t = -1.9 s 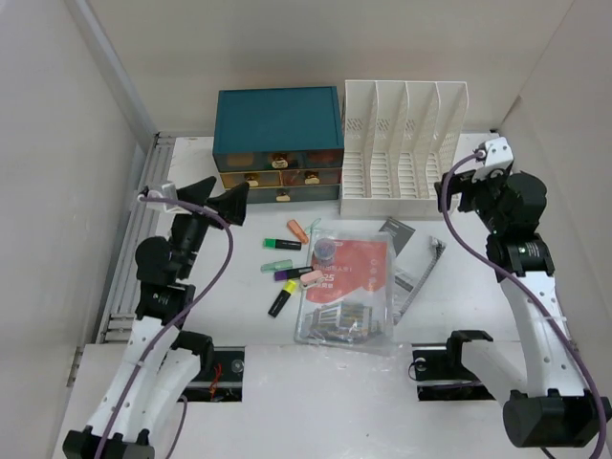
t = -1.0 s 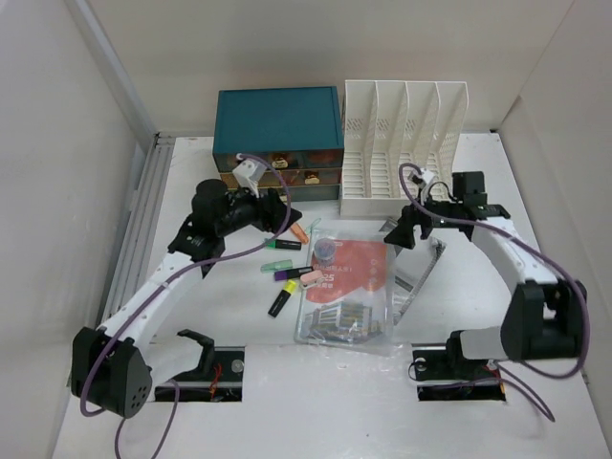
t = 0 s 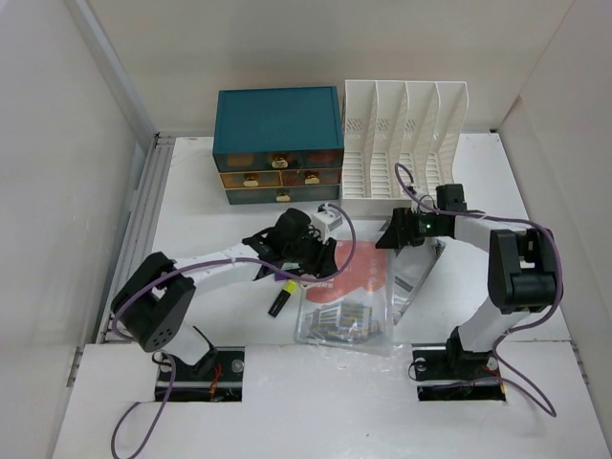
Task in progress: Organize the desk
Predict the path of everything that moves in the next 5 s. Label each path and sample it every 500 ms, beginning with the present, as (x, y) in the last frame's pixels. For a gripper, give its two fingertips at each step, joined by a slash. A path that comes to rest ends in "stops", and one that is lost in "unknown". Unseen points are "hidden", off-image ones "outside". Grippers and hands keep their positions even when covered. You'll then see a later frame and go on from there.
clear pouch with red booklet: (346, 289) (346, 289) (346, 288) (371, 242) (392, 179) (424, 122) (414, 112) (407, 102) (395, 126) (397, 136) (403, 136)
small pink stapler: (312, 279) hidden hidden hidden (343, 226) (341, 228) (341, 229) (341, 229) (341, 229) (341, 229) hidden
robot's left gripper: (330, 265)/(337, 270) (335, 285)/(342, 290) (340, 282)/(346, 287) (337, 268)/(352, 281) (336, 265)/(352, 279) (336, 257)/(352, 272) (333, 247)/(350, 263) (331, 245)/(350, 261) (331, 245)/(350, 262) (336, 262)/(350, 273) (342, 264)/(355, 274)
robot's right gripper: (376, 246)/(390, 244) (373, 250)/(383, 248) (376, 258)/(376, 258) (393, 215)/(393, 215) (418, 165)/(418, 165) (451, 123)/(451, 123) (439, 113)/(439, 113) (423, 98)/(423, 98) (401, 135)/(401, 135) (400, 142)/(434, 133) (405, 215)/(427, 214)

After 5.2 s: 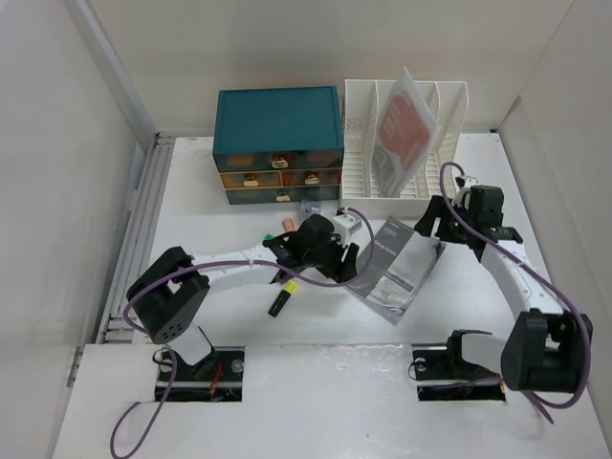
clear pouch with red booklet: (403, 136) (404, 136) (404, 136) (404, 136) (404, 136) (404, 136) (404, 136) (404, 136) (401, 136) (380, 134) (381, 134)
gray and white setup guide: (393, 270) (393, 270) (393, 270) (391, 270) (398, 257) (427, 219) (472, 151) (511, 125) (455, 133) (408, 123) (426, 117)
robot's left gripper: (343, 264)/(356, 274) (349, 266)/(362, 277) (352, 274)/(362, 283) (368, 276)/(377, 284) (374, 274)/(387, 286) (362, 219)/(381, 239) (320, 223)/(342, 241) (307, 221)/(330, 238) (302, 221)/(326, 238) stops
robot's right gripper: (415, 226)/(437, 231) (426, 239)/(448, 247) (422, 249)/(441, 257) (418, 251)/(422, 254) (425, 245)/(426, 245) (448, 199)/(450, 198) (514, 141)/(517, 140) (542, 121)/(546, 121) (466, 121)/(469, 121) (423, 114)/(426, 114) (421, 120)/(424, 119)

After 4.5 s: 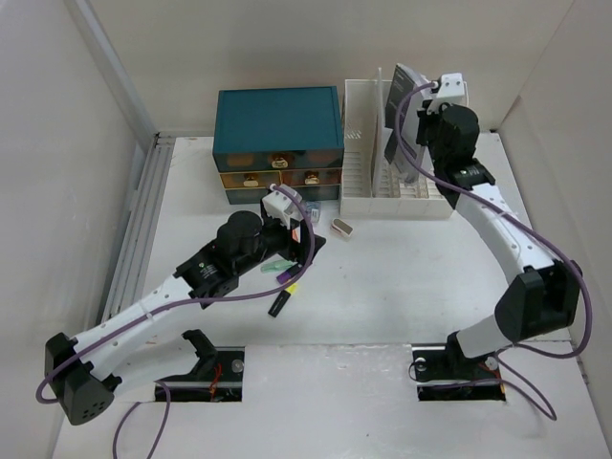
clear pouch with red booklet: (380, 134) (381, 134) (383, 134) (400, 137) (398, 137) (396, 138) (391, 136) (390, 134) (402, 136) stops
gray and white setup guide: (407, 123) (426, 117) (445, 110) (441, 123) (425, 137) (423, 140) (421, 145) (422, 149) (432, 150) stops
robot's left gripper: (300, 222)/(324, 239) (299, 223)/(324, 239) (299, 222)/(324, 239) (299, 224)/(324, 240) (298, 222)/(323, 238) (298, 223)/(323, 238) (295, 221)/(323, 238) (270, 202)/(296, 207) (215, 196)/(237, 192) (195, 205)/(217, 196) (198, 205)/(220, 197)
robot's right gripper: (423, 114)/(426, 114) (421, 120)/(424, 119) (461, 106)/(464, 106) (456, 115)/(458, 115) (426, 121)/(429, 120) (420, 132)/(422, 132) (402, 140)/(428, 142) (398, 137)/(431, 124) (316, 222)/(324, 208) (284, 230)/(311, 217) (303, 212)/(333, 211)

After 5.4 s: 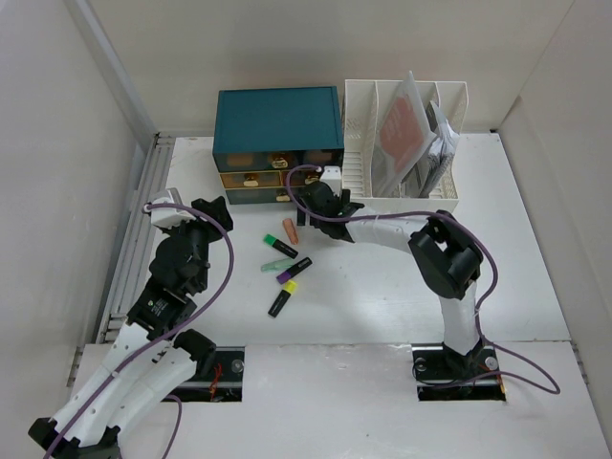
clear jar of paper clips: hidden hidden hidden hidden hidden hidden hidden hidden (340, 162) (356, 158) (363, 157)
robot's left gripper: (199, 204)/(221, 197) (202, 204)/(224, 197) (202, 204)/(224, 197) (203, 204)/(225, 197) (203, 204)/(225, 197) (202, 204)/(224, 197) (202, 204)/(223, 197) (207, 203)/(227, 198) (241, 196)/(266, 194) (266, 169)/(292, 165) (266, 164)/(287, 159)
robot's right gripper: (305, 214)/(334, 214) (299, 205)/(328, 206) (295, 209)/(323, 210) (300, 203)/(322, 204) (304, 203)/(322, 205) (306, 203)/(328, 205) (310, 204)/(328, 205) (309, 219)/(327, 212) (335, 172)/(349, 154) (356, 163)/(371, 148) (359, 163)/(373, 149)

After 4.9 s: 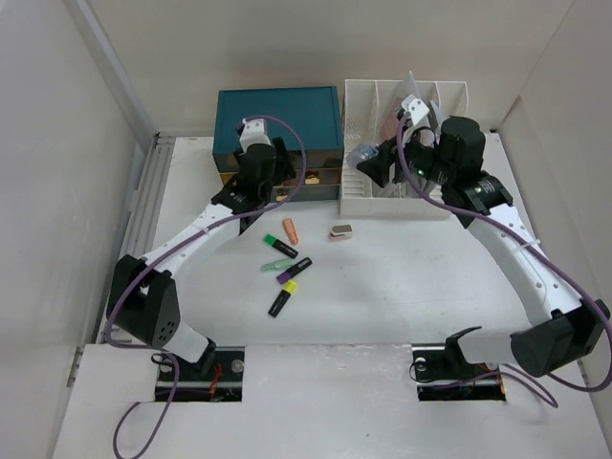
clear jar of paper clips: (362, 157) (364, 158) (355, 159) (341, 159) (328, 159) hidden hidden hidden (321, 162) stops
wide smoky transparent drawer: (278, 156) (278, 156) (278, 162) (277, 170) (276, 178) (275, 179) (275, 177) (275, 171) (275, 165) (276, 158) (276, 157)
robot's left gripper: (265, 164)/(287, 159) (267, 170)/(286, 166) (268, 167)/(287, 162) (274, 169)/(288, 166) (271, 194)/(285, 192) (271, 194)/(285, 192) (271, 194)/(285, 192) (272, 193)/(285, 191) (271, 176)/(284, 173) (267, 170)/(286, 167) (254, 181)/(282, 176)
robot's right gripper: (358, 164)/(372, 150) (360, 164)/(374, 151) (361, 166)/(375, 154) (360, 169)/(373, 156) (329, 167)/(342, 157) (311, 165)/(329, 160) (312, 173)/(332, 167) (321, 163)/(344, 149) (343, 162)/(360, 152) (346, 164)/(363, 154) (346, 169)/(362, 157)

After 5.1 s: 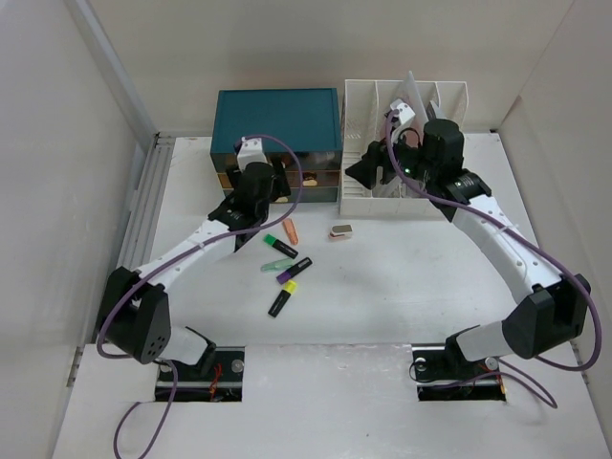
robot's left gripper: (252, 181)/(279, 176) (236, 185)/(258, 181) (228, 185)/(250, 182) (234, 189)/(254, 187) (237, 188)/(256, 185) (242, 182)/(255, 180) (243, 185)/(256, 184) (245, 200)/(258, 198) (245, 212)/(275, 209) (214, 197)/(246, 190) (190, 199)/(223, 190)
robot's right gripper: (346, 169)/(361, 157) (350, 171)/(364, 159) (351, 169)/(365, 157) (351, 169)/(365, 157) (349, 170)/(364, 158) (349, 169)/(363, 158) (349, 170)/(363, 158) (347, 175)/(359, 163) (344, 181)/(355, 167) (341, 221)/(343, 202) (339, 244)/(336, 229)

